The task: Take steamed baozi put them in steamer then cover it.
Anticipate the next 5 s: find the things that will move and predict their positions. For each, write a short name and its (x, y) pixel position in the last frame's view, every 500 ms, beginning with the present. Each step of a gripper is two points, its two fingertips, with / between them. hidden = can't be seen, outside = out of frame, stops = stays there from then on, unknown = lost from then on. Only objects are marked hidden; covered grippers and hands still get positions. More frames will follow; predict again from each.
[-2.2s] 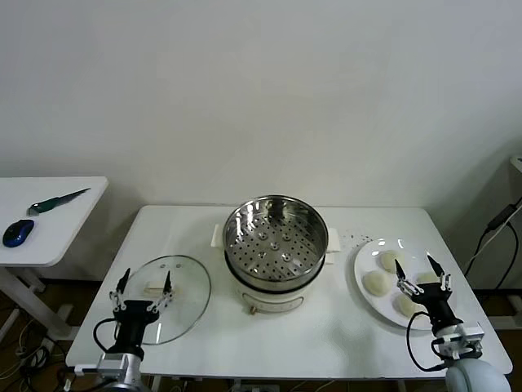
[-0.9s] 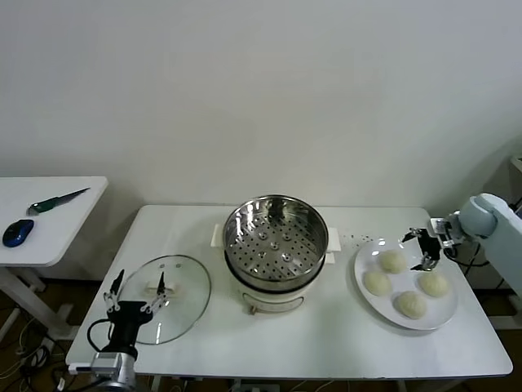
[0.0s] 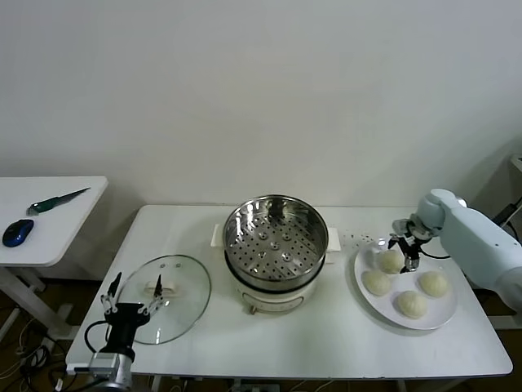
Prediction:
white steamed baozi: (391, 261) (390, 260) (387, 239) (355, 228) (315, 221) (275, 215) (275, 221) (276, 225) stops
robot's left gripper: (121, 272)/(159, 274) (120, 274)/(159, 276) (116, 277)/(155, 278) (118, 278)/(157, 280) (115, 276)/(155, 278) (114, 277)/(153, 279) (114, 279)/(153, 280) (114, 279)/(154, 281) (117, 282)/(157, 284) (110, 284)/(151, 286) (109, 288)/(149, 290)
robot's right gripper: (391, 252)/(402, 276) (390, 252)/(399, 273) (376, 215)/(388, 235) (318, 174)/(340, 188) (269, 197)/(294, 200) (265, 223)/(289, 222) (262, 227)/(291, 226) (282, 199)/(312, 207) (362, 210)/(379, 237) (379, 257)/(389, 284) (377, 272)/(385, 299)

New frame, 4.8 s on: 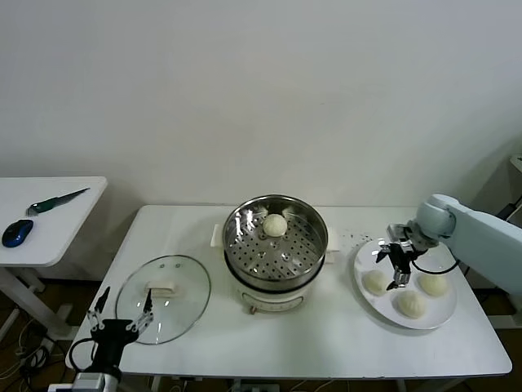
white steamed baozi: (377, 283) (372, 262) (367, 241) (362, 220) (299, 197) (259, 227) (251, 244) stops
robot's left gripper: (109, 287)/(150, 288) (109, 288)/(150, 290) (110, 288)/(150, 290) (117, 287)/(157, 290) (120, 287)/(160, 291) (116, 285)/(157, 288) (117, 283)/(158, 286) (119, 284)/(159, 288) (118, 283)/(158, 287) (116, 288)/(157, 292) (117, 292)/(157, 296)
robot's right gripper: (379, 269)/(387, 296) (375, 274)/(382, 298) (377, 260)/(382, 281) (344, 197)/(348, 218) (285, 197)/(290, 219) (254, 227)/(260, 249) (251, 230)/(258, 257) (291, 212)/(300, 240) (368, 244)/(381, 274) (403, 282)/(417, 313) (410, 290)/(423, 320)

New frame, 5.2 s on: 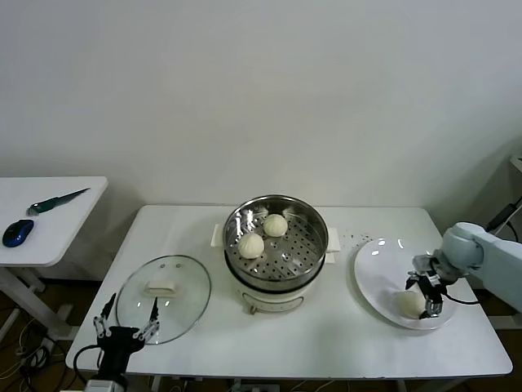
white steamed baozi: (411, 305) (410, 302) (399, 265) (350, 206) (292, 234) (286, 247) (280, 261) (279, 265) stops
robot's right gripper: (407, 291)/(420, 321) (406, 292)/(417, 314) (385, 237)/(403, 255) (322, 205)/(347, 213) (273, 247)/(300, 244) (267, 269)/(294, 264) (266, 261)/(298, 257) (301, 209)/(329, 225) (384, 228)/(398, 256) (429, 264)/(440, 293) (434, 273)/(443, 301)

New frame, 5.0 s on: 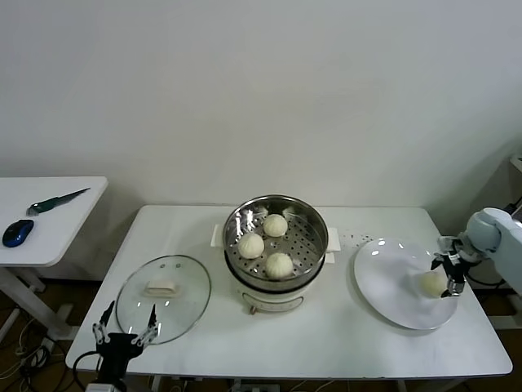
white steamed baozi: (433, 283) (433, 282) (418, 253) (355, 194) (335, 210) (316, 227) (300, 242) stops
robot's left gripper: (114, 300)/(154, 303) (113, 301)/(153, 304) (115, 299)/(155, 303) (123, 296)/(163, 300) (124, 294)/(163, 298) (122, 294)/(161, 298) (122, 292)/(162, 296) (124, 289)/(164, 294) (122, 283)/(162, 289) (117, 278)/(157, 285) (127, 270)/(153, 290)
robot's right gripper: (434, 273)/(443, 301) (433, 274)/(439, 296) (409, 236)/(413, 257) (343, 186)/(347, 207) (301, 204)/(307, 225) (299, 228)/(306, 249) (299, 228)/(306, 254) (298, 213)/(305, 240) (296, 182)/(290, 211) (327, 170)/(306, 191) (379, 200)/(352, 211)

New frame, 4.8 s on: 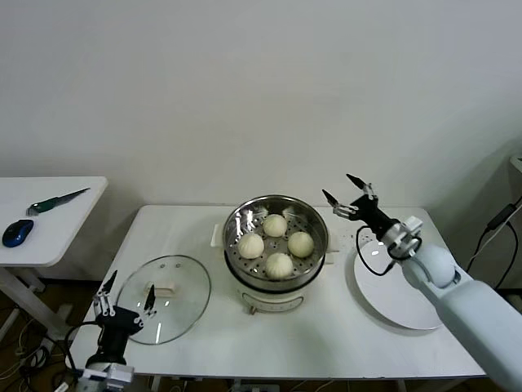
glass lid with white handle: (163, 299) (163, 299) (163, 299) (163, 299) (161, 298) (157, 296) (145, 288) (136, 263) (185, 227) (220, 231) (256, 235)
robot's left gripper: (118, 270)/(153, 284) (146, 272)/(158, 294) (159, 274)/(162, 294) (163, 267)/(163, 286) (165, 259)/(166, 275) (166, 265)/(166, 271) (150, 257)/(150, 259) (132, 228)/(133, 230) (192, 188)/(193, 190) (258, 189)/(258, 191) (281, 200)/(281, 202)
robot's right gripper: (356, 184)/(330, 198) (403, 220)/(374, 227) (416, 237)/(386, 242) (417, 243)/(387, 248) (412, 250)/(383, 255) (414, 251)/(384, 256) (419, 249)/(389, 254) (422, 246)/(392, 252) (424, 245)/(395, 251) (431, 246)/(401, 252) (429, 246)/(399, 252)

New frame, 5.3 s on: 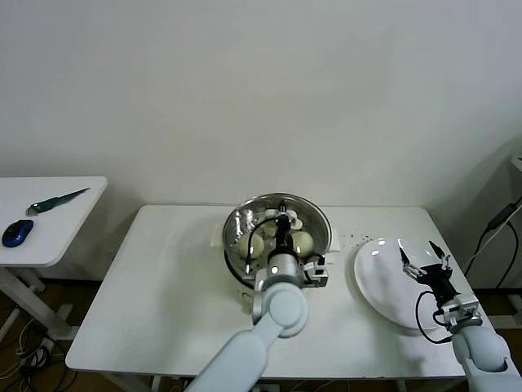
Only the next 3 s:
robot's left gripper: (281, 200)/(281, 203) (278, 200)/(278, 202) (277, 204)/(277, 206) (277, 204)/(277, 209) (271, 199)/(272, 217) (247, 206)/(254, 231) (164, 218)/(189, 238)

